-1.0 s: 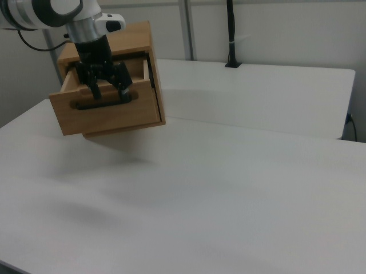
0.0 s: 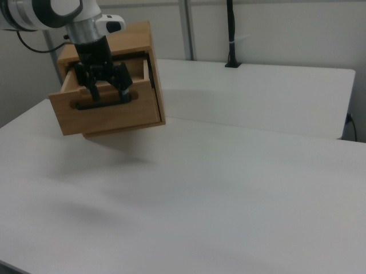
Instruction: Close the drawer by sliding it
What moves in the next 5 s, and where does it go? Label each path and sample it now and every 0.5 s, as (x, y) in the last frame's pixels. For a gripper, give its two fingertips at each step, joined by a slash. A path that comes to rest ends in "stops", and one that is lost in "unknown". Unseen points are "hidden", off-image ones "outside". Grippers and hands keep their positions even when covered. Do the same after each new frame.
wooden drawer with black handle: (105, 96) (105, 96) (105, 96) (106, 89) (107, 83) (109, 79) (110, 76) stops
gripper: (125, 102)/(99, 100) (121, 115)/(99, 116) (110, 115)/(107, 115) (111, 105)/(109, 105) (115, 91)/(114, 91) (113, 83)/(112, 82) (114, 79)/(113, 79) (112, 78)/(111, 77) (112, 72)/(111, 72) (93, 96)/(87, 92) (92, 110)/(74, 106)

